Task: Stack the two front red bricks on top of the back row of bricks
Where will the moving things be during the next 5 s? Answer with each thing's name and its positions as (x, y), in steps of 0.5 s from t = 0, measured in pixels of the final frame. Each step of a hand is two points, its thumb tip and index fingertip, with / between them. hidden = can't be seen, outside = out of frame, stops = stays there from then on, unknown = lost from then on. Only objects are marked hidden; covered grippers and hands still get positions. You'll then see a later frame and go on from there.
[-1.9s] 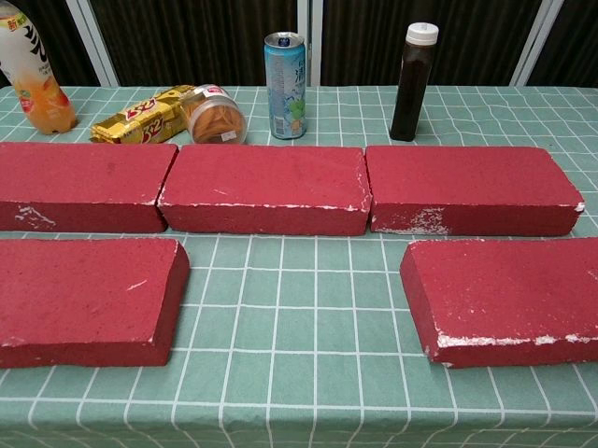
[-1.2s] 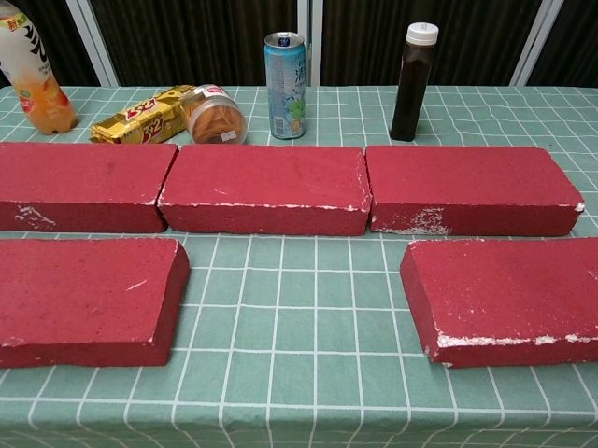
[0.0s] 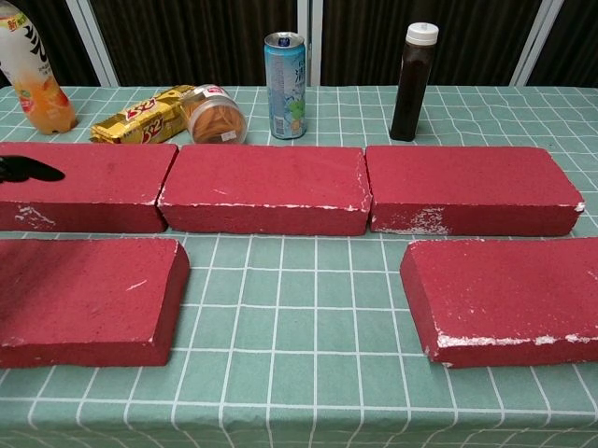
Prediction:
red brick: (86, 301) (86, 301) (86, 301) (86, 301) (87, 298) (92, 228) (117, 139) (145, 147) (149, 152) (152, 155) (151, 159)
left robot hand: (0, 322)/(64, 176) (34, 353)/(122, 205) (41, 366)/(125, 229) (36, 368)/(119, 233) (40, 358)/(119, 225) (42, 289)/(122, 150) (105, 185)/(171, 72) (156, 184)/(205, 88) (164, 187)/(208, 96) (169, 189)/(209, 102) (170, 194)/(209, 106)

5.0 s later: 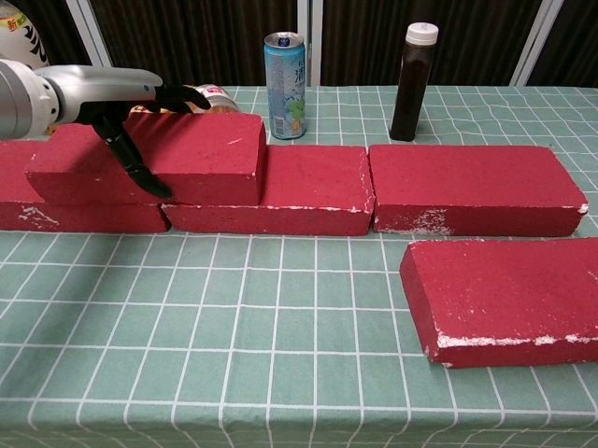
left robot hand: (170, 194)/(209, 106) (170, 192)/(213, 105) (148, 194)/(196, 105) (121, 196)/(175, 109) (112, 192)/(164, 105) (96, 188)/(149, 102) (91, 189)/(148, 101) outside outside outside outside
right robot hand: outside outside outside outside outside outside outside outside outside (596, 331)/(560, 204) (596, 348)/(516, 222)

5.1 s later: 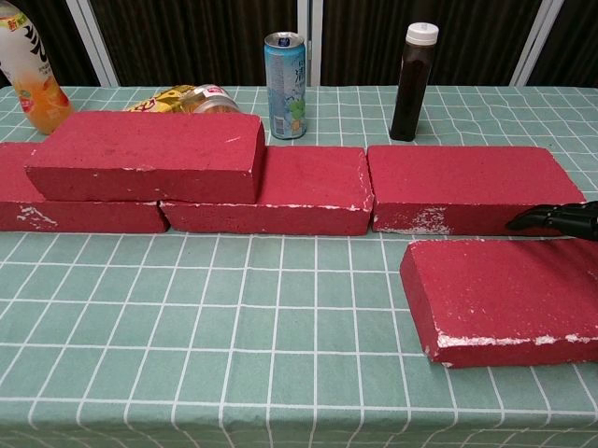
red brick with chipped white edge: (508, 301) (507, 299) (505, 297) (502, 264) (494, 184) (448, 130) (395, 138) (380, 154) (371, 156) (367, 157) (366, 158)
right robot hand: (596, 351)/(507, 226) (584, 357)/(491, 232) (570, 357)/(478, 231) (565, 325)/(479, 199) (542, 241)/(467, 120) (467, 173)/(406, 76) (406, 174)/(351, 89) (389, 189)/(338, 107) (380, 192)/(331, 111) (375, 194)/(327, 112) (374, 196)/(325, 112)

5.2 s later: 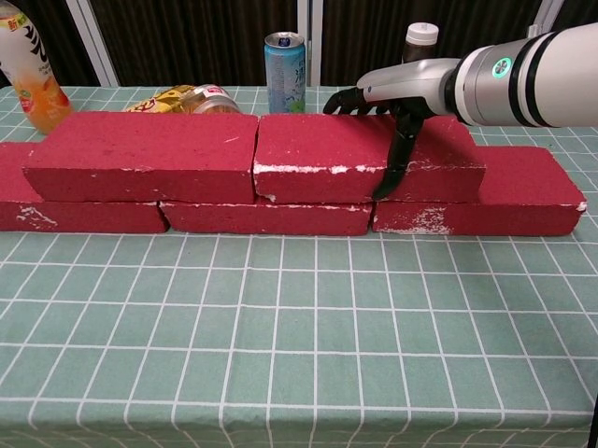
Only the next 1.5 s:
right robot hand: (374, 197)/(324, 112) (386, 181)/(336, 92) (433, 146)/(374, 47) outside

